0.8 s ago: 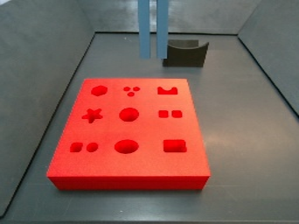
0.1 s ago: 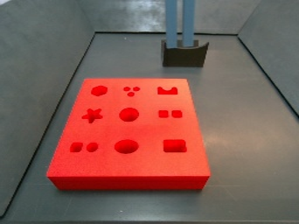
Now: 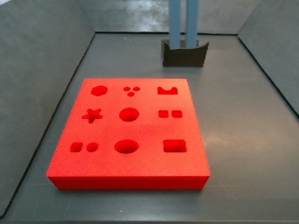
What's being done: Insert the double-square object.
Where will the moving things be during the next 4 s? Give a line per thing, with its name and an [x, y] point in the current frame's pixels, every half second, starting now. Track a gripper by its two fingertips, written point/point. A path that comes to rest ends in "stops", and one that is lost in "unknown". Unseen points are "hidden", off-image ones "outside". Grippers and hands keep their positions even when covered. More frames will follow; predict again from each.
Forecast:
blue double-square peg: [184, 10] [196, 21] [202, 34] [191, 46] [180, 59] [171, 69] [172, 69] [172, 68] [175, 89]
robot gripper: outside outside [185, 18]/[222, 16] [174, 34]/[210, 33] [163, 51]/[198, 50] [155, 64]/[189, 63] [155, 63]/[189, 62] [156, 63]/[189, 62] [161, 85]/[191, 84]

